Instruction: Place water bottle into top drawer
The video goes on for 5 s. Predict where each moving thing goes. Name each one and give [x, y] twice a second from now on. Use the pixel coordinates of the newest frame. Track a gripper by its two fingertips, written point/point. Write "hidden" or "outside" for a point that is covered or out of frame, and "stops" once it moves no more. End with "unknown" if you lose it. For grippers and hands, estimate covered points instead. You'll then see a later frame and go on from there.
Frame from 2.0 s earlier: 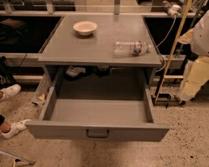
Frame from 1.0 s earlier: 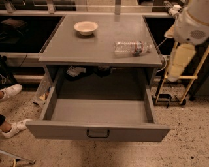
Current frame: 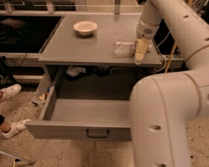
clear plastic water bottle: [132, 48] [132, 48] [132, 48] [132, 48] [132, 48] [132, 48] [132, 49] [132, 44] [132, 40] [131, 35] [129, 35]
robot gripper: [138, 63]/[138, 34] [131, 57]/[132, 30] [128, 54]/[130, 29] [130, 58]/[133, 33] [130, 61]/[134, 36] [129, 59]/[133, 39] [128, 57]/[131, 43] [128, 52]/[131, 40] [128, 47]/[131, 35] [127, 43]/[131, 31] [125, 44]/[129, 31]

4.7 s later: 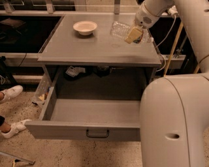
clear plastic water bottle: [131, 33] [128, 36] [125, 38] [122, 44] [120, 58] [116, 77] [111, 94] [109, 101] [109, 102] [109, 103] [110, 106]
robot gripper: [127, 41]/[131, 29] [124, 45]/[128, 32] [121, 48]/[126, 34] [118, 54]/[123, 40] [116, 67]/[120, 53] [111, 84]/[115, 73] [107, 101]/[110, 90] [104, 109]/[108, 98] [105, 109]/[108, 98] [105, 111]/[108, 98] [106, 115]/[110, 94]

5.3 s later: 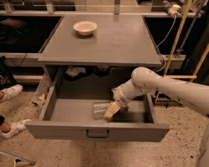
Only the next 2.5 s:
robot gripper: [106, 119]/[112, 90] [103, 121]/[110, 90] [102, 119]/[109, 87] [101, 117]/[109, 84] [111, 116]/[124, 81] [121, 116]/[138, 80]

